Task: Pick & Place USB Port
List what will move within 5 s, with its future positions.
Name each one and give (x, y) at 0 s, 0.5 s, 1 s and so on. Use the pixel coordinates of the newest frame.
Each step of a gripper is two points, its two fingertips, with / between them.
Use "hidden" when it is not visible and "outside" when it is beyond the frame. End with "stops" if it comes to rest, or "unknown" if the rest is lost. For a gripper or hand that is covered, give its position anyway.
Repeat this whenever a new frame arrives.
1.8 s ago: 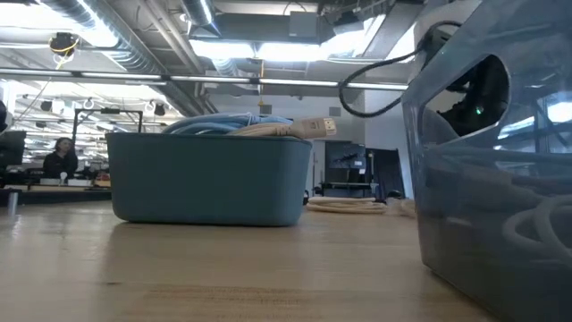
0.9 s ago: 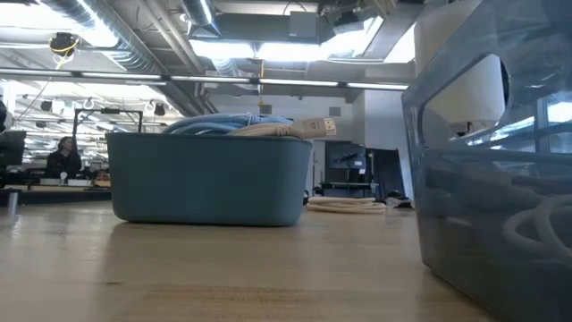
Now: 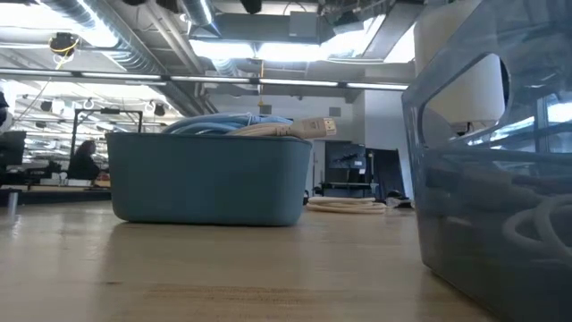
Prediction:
coiled white cable: hidden hidden hidden hidden (284, 0) (198, 54) (198, 82) (198, 99) (198, 116) (202, 117) (220, 100)
left gripper: (254, 13)/(248, 2) outside outside outside (256, 15)/(252, 4) (181, 18)/(193, 22) (182, 40)/(193, 45) (190, 67)/(199, 71) (197, 94)/(206, 97) (199, 94)/(210, 96) (199, 52)/(214, 57)

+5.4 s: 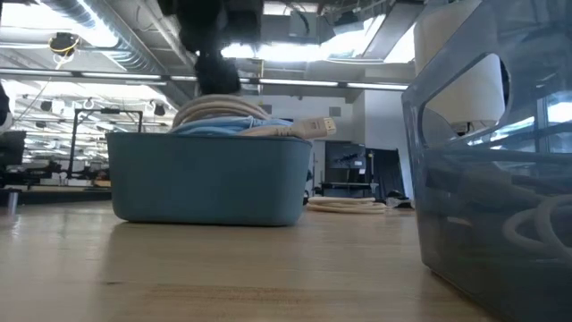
left gripper: (195, 54)/(218, 88) outside outside outside outside outside outside outside outside outside (185, 56)/(208, 60)
right gripper: outside (385, 31)/(379, 23) (380, 98)/(373, 87) (369, 149)/(364, 141) (357, 180)/(352, 176) (345, 182)/(341, 177) (349, 201)/(347, 198) (348, 200)/(345, 197) (359, 185)/(356, 179) (370, 169)/(367, 161) (379, 147)/(375, 138)

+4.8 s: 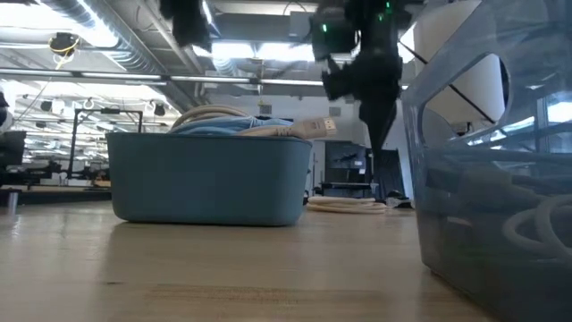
coiled white cable: (215, 131) (215, 131) (215, 131) (215, 131) (214, 129) (212, 121) (210, 89) (205, 93) (199, 106) (189, 117) (183, 124)
teal plastic bin: (208, 179) (208, 179) (208, 179) (208, 179) (202, 179) (197, 179) stops
left gripper: (182, 46)/(206, 51) (190, 70)/(211, 74) (198, 94)/(215, 96) (206, 118)/(220, 119) (205, 121)/(217, 120) (202, 112)/(212, 112) (191, 62)/(201, 66) (184, 63)/(194, 68) (179, 77)/(189, 81) (168, 97)/(185, 98) (157, 104)/(187, 113)
right gripper: (376, 159)/(374, 150) (382, 128)/(377, 119) (388, 97)/(381, 88) (394, 65)/(385, 56) stops

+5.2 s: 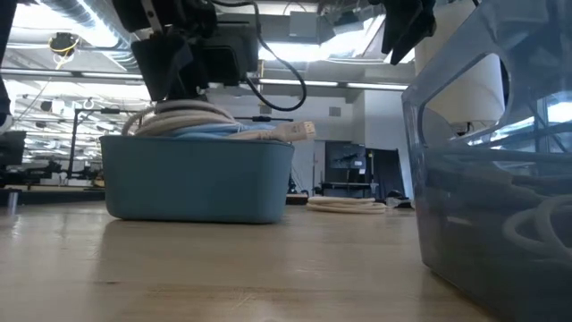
coiled white cable: (346, 205) (346, 205) (346, 205) (346, 205) (346, 205) (346, 205) (346, 205) (346, 205) (345, 205) (348, 191) (354, 123)
left gripper: (156, 102)/(188, 116) (161, 91)/(189, 112) (169, 104)/(188, 114) (177, 116)/(187, 117) outside outside outside outside outside outside outside
right gripper: (393, 64)/(384, 54) (393, 64)/(385, 54) (394, 65)/(386, 54) (395, 65)/(386, 54) (393, 64)/(383, 51) (374, 84)/(368, 73) (341, 144)/(339, 137) (329, 196)/(324, 191) (336, 209)/(334, 203) (344, 197)/(343, 191) (350, 123)/(350, 117)

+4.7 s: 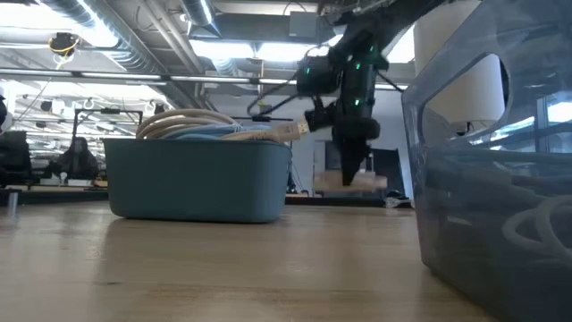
coiled white cable: (350, 182) (356, 83) (351, 14) (345, 0) (338, 0) (331, 0) (316, 0) (295, 0) (214, 25) (199, 73) (195, 111)
left gripper: outside outside outside outside outside outside outside (271, 6)/(275, 1) outside (195, 40)/(203, 44) (192, 104)/(201, 104)
right gripper: (347, 186)/(346, 181) (352, 81)/(352, 75) outside outside outside outside outside outside outside outside outside

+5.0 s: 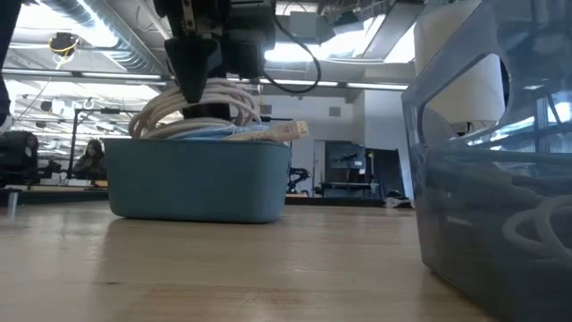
coiled white cable: (195, 111) (198, 113) (200, 119) stops
left gripper: (192, 104)/(201, 104) (193, 108)/(202, 107) (198, 126)/(205, 122) (190, 114)/(199, 135) (191, 108)/(201, 131) (191, 102)/(202, 127) (198, 84)/(208, 111) (209, 57)/(216, 87) (206, 4)/(214, 31) outside outside

